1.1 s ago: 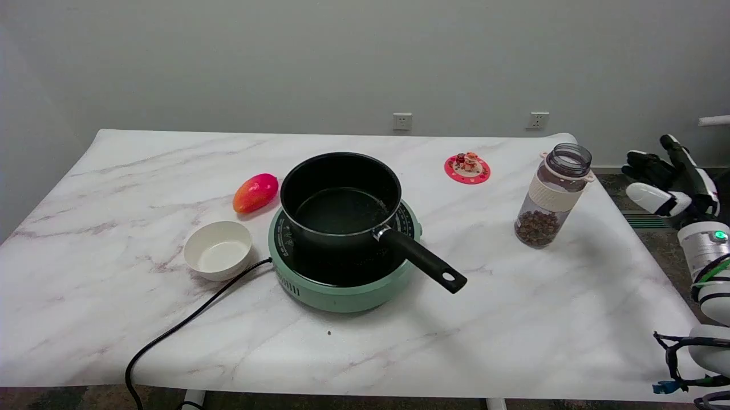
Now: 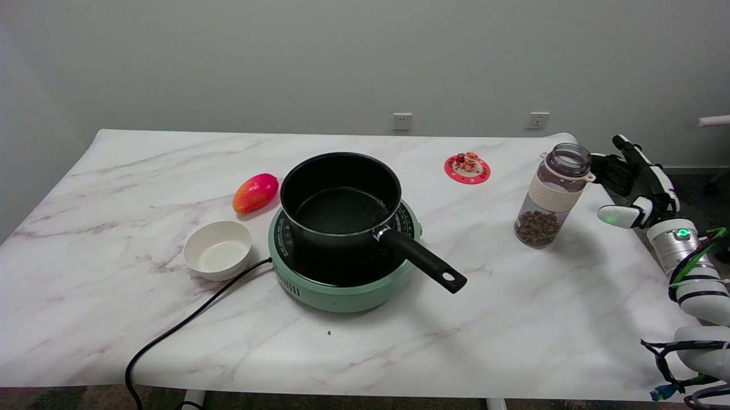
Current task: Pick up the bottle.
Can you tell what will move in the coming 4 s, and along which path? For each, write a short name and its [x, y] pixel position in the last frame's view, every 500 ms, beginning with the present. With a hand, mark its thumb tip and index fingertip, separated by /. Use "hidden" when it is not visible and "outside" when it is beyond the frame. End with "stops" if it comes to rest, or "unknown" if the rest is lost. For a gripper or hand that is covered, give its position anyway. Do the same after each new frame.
right robot hand: [600, 213]/[617, 139] [591, 217]/[605, 137] [577, 222]/[587, 143] [561, 229]/[568, 153] [544, 222]/[545, 163] [526, 214]/[533, 173] [523, 208]/[534, 177] [526, 206]/[538, 174] [529, 202]/[541, 171]

